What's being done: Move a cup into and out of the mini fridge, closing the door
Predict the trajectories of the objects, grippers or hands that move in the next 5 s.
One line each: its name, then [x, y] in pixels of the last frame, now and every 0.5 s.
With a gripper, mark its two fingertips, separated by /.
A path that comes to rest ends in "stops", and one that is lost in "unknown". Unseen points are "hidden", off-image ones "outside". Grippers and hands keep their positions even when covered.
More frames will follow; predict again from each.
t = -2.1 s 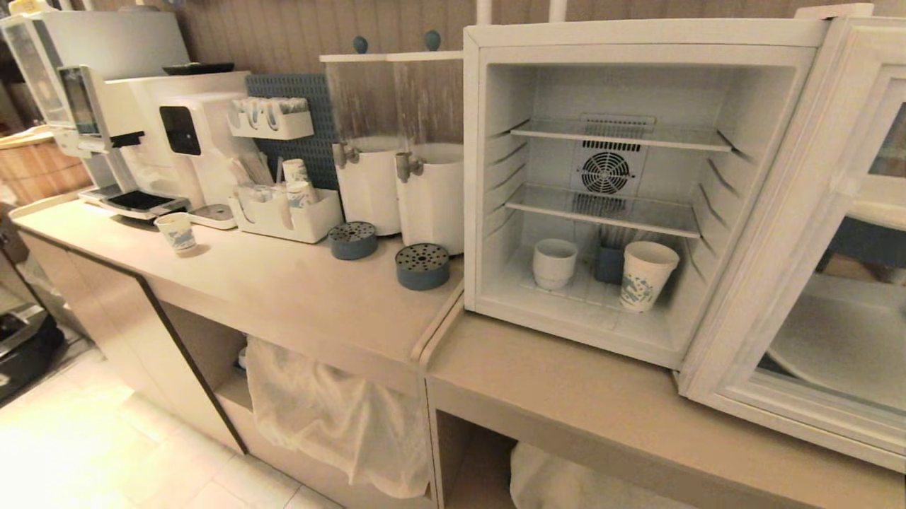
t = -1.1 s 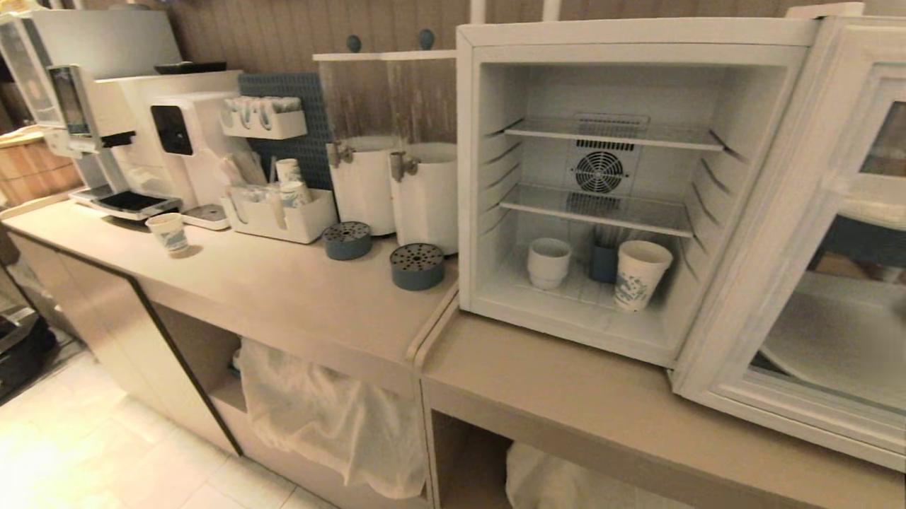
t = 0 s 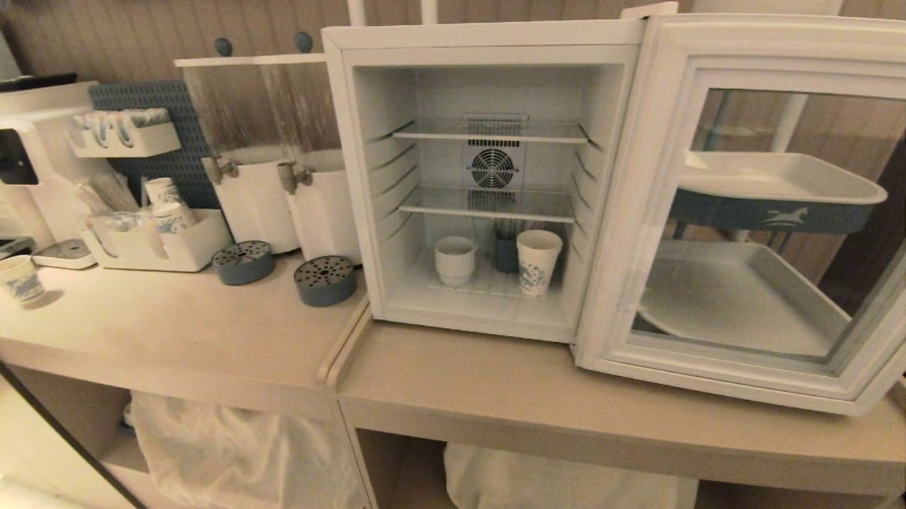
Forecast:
glass mini fridge door: [764, 223] [726, 211] [687, 200] [680, 198] [673, 198] [681, 198] [654, 196] stops

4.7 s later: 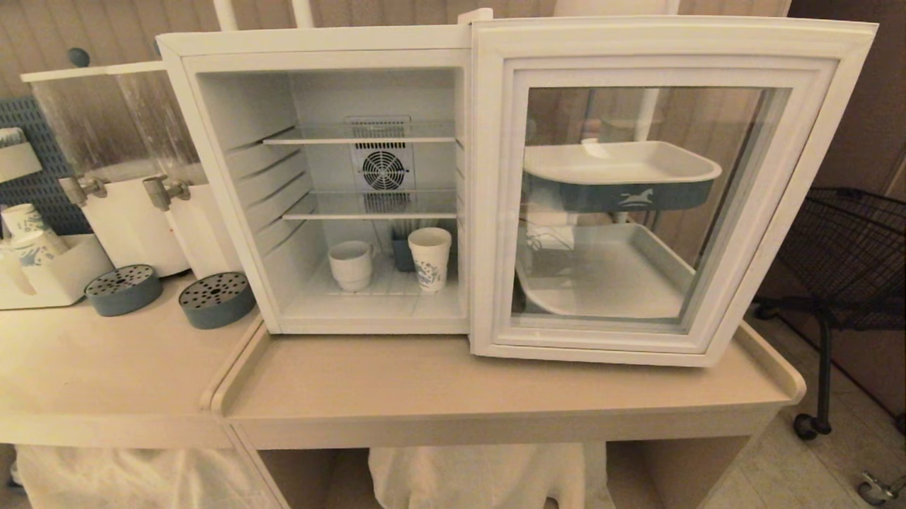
glass mini fridge door: [648, 195] [649, 195] [651, 194] [650, 194] [651, 194] [651, 194] [644, 192] [642, 194] [646, 199] [665, 215] [673, 232]
robot's right gripper: outside outside outside outside [842, 157]/[842, 158] [794, 181]/[794, 181] [762, 191]/[761, 191] [754, 186]/[754, 186] [783, 157]/[782, 159] [848, 120]/[847, 122] outside

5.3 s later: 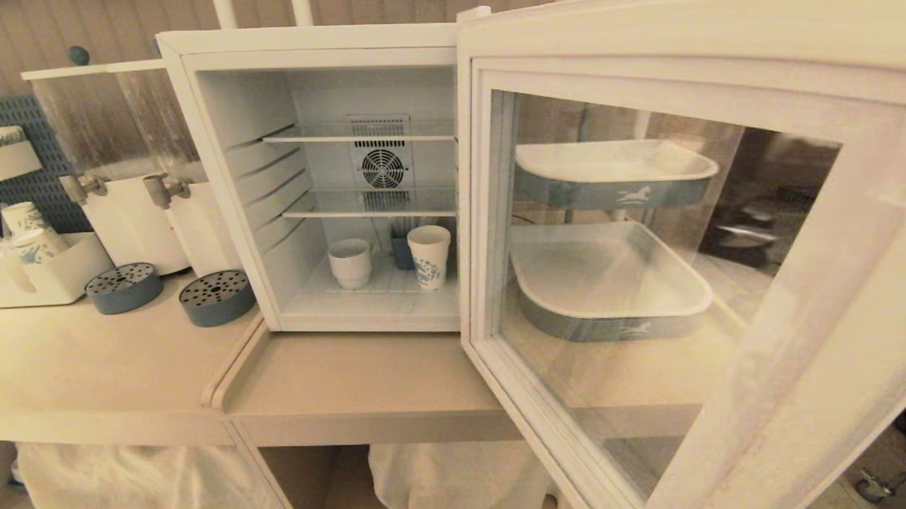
glass mini fridge door: [671, 246] [640, 261] [618, 263] [611, 264] [580, 269] [308, 265] [286, 236] [301, 216] [328, 194] stops
robot's right gripper: outside outside [834, 128]/[833, 130] [650, 245]/[650, 246] [527, 242]/[529, 242] [477, 255]/[479, 254] [463, 187]/[465, 187] [404, 223]/[405, 222] [402, 252]/[403, 251] [456, 192]/[458, 192] [702, 131]/[704, 131]

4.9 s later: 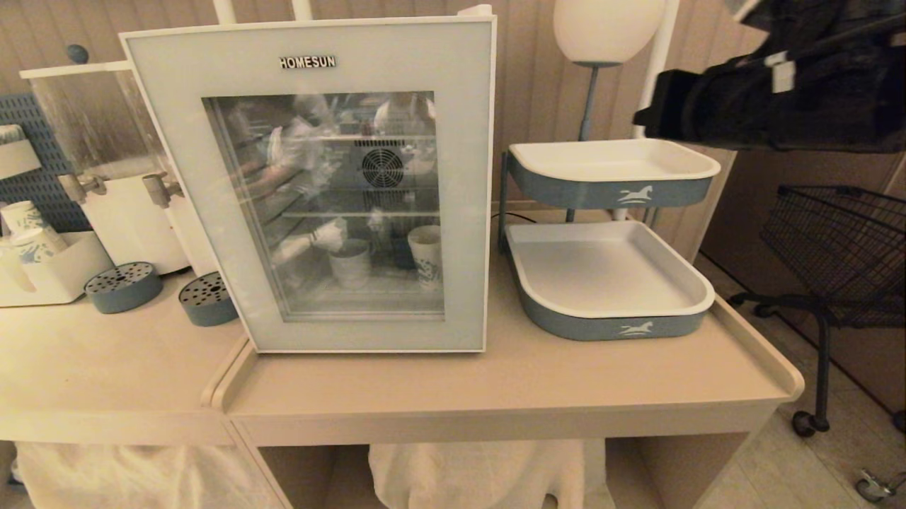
glass mini fridge door: [327, 194] [327, 194] [327, 194] [328, 195] [328, 195] [328, 195] [331, 195] [429, 192] [472, 191] [518, 190] [545, 191]
robot's right gripper: [633, 133]/[635, 133] [851, 156]/[853, 157] outside outside outside outside stops

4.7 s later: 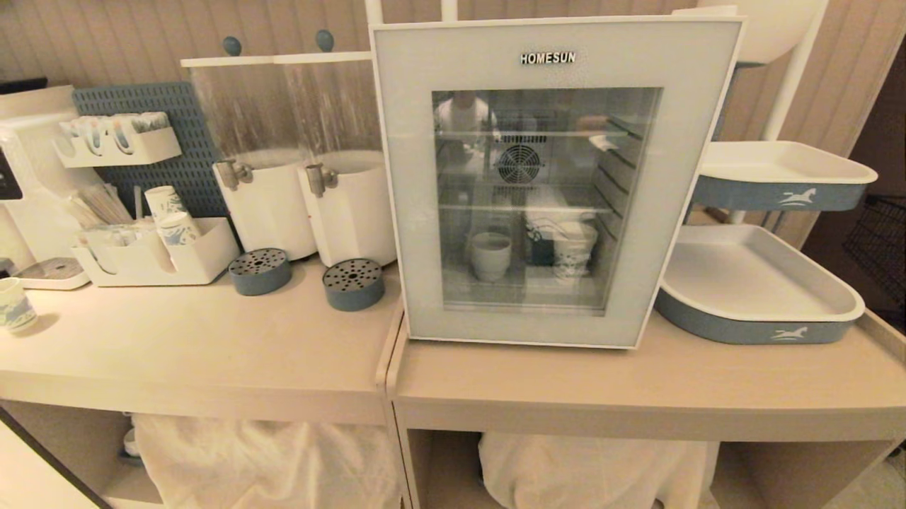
robot's left gripper: outside outside outside outside outside [87, 169]/[131, 151] [239, 205]/[236, 204] [270, 237]/[241, 271] [316, 241]/[323, 249] [347, 228]/[361, 246] [383, 240]/[390, 264]

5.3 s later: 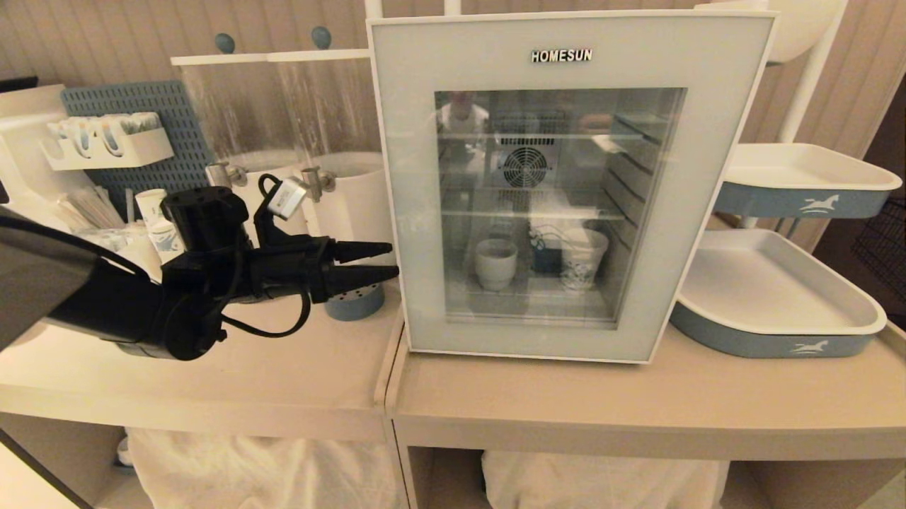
robot's left gripper: [386, 242]/[394, 265] [393, 241]/[403, 264] [404, 247]/[416, 271] [405, 250]/[422, 270] [405, 248]/[424, 269] [399, 250]/[419, 273] [388, 240]/[407, 266] [393, 234]/[413, 261] [400, 237]/[420, 262] [403, 240]/[414, 262] [404, 242]/[411, 269]

